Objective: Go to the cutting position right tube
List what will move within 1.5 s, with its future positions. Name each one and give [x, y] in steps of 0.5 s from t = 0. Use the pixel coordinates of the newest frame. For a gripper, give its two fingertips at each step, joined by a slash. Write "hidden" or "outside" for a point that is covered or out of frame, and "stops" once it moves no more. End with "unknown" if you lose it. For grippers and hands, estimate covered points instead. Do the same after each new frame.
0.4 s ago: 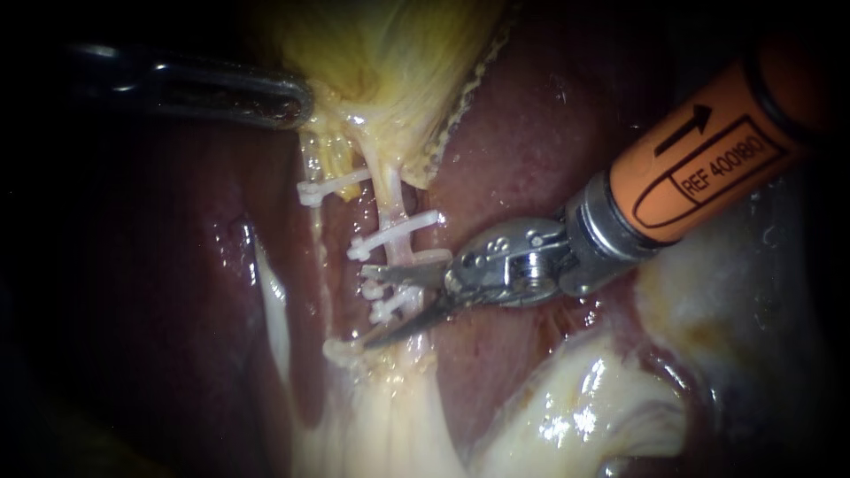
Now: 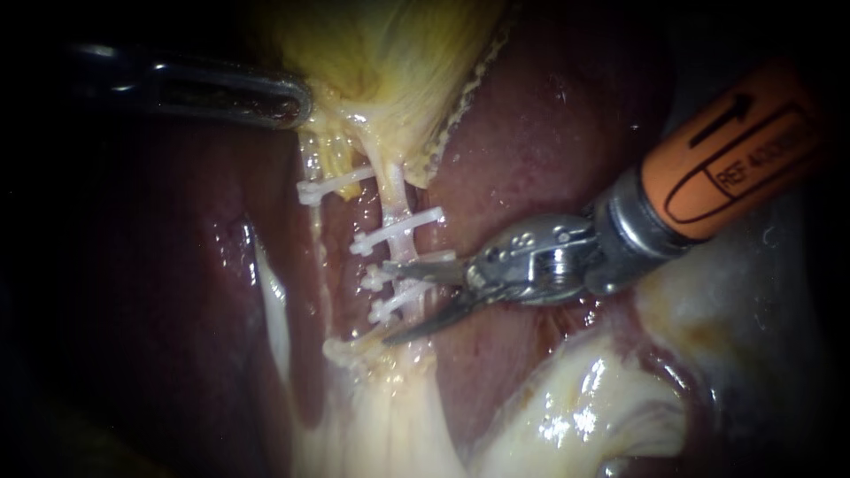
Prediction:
right gripper: [381, 266]/[384, 343] [410, 235]/[401, 307] [408, 231]/[368, 274] [376, 253]/[328, 291]

